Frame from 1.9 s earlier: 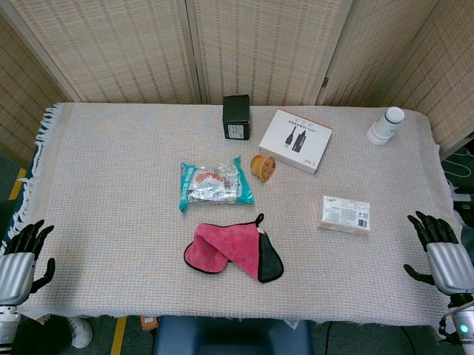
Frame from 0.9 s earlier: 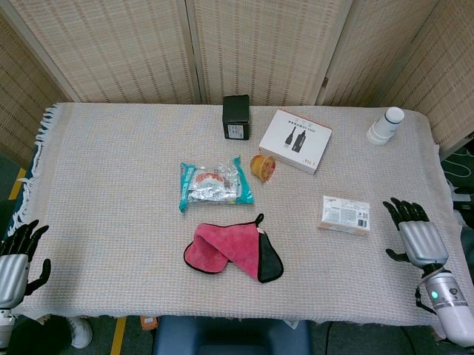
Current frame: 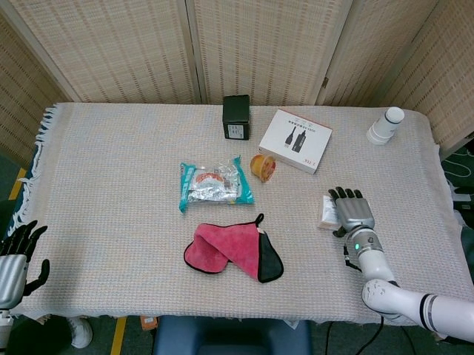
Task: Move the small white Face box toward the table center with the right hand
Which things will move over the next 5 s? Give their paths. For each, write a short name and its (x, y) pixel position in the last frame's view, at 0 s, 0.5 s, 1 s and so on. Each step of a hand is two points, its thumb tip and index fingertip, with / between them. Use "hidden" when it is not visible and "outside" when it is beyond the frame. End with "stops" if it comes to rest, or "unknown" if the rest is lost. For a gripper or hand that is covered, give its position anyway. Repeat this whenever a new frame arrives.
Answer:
small white Face tissue box: (344, 214) (344, 214) (343, 213) (335, 207) (326, 192) (342, 193) (334, 202) (332, 207) stops
right robot hand: (333, 233)/(329, 190) (334, 231)/(330, 190) (331, 227)/(329, 192) (324, 221)/(324, 187) (320, 202)/(334, 168) (340, 200)/(357, 169) (333, 210)/(347, 178) (332, 217)/(344, 185) (333, 223)/(339, 185) (332, 227)/(334, 184) (331, 221)/(335, 171)

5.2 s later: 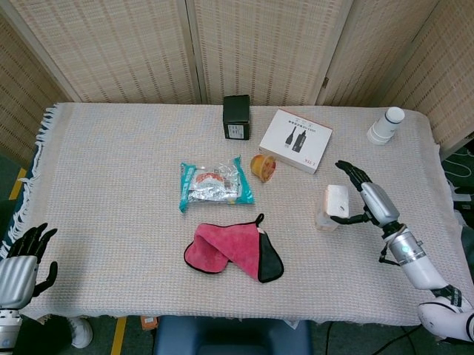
small white Face tissue box: (332, 207) (333, 207) (333, 207) (333, 207) (333, 207) (333, 208) (329, 196) (324, 175) (318, 190) (312, 199) (317, 202)
right robot hand: (331, 217)/(335, 164) (338, 223)/(336, 173) (337, 227)/(332, 181) (338, 223)/(334, 178) (339, 218)/(335, 178) (337, 215)/(333, 183) (335, 205)/(334, 172) (341, 188)/(348, 155) (335, 200)/(339, 170) (330, 209)/(332, 179) (334, 215)/(335, 184)

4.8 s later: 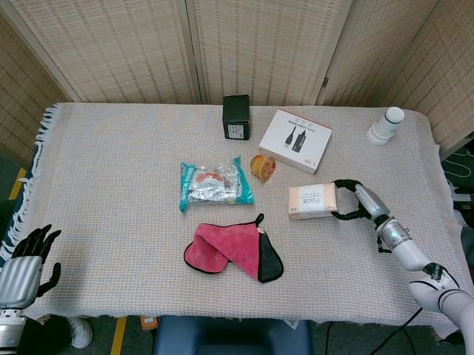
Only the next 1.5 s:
small white Face tissue box: (313, 201) (323, 204) stops
right robot hand: (332, 212)/(333, 182) (337, 218)/(338, 186) (339, 226)/(337, 185) (374, 261)/(370, 212)

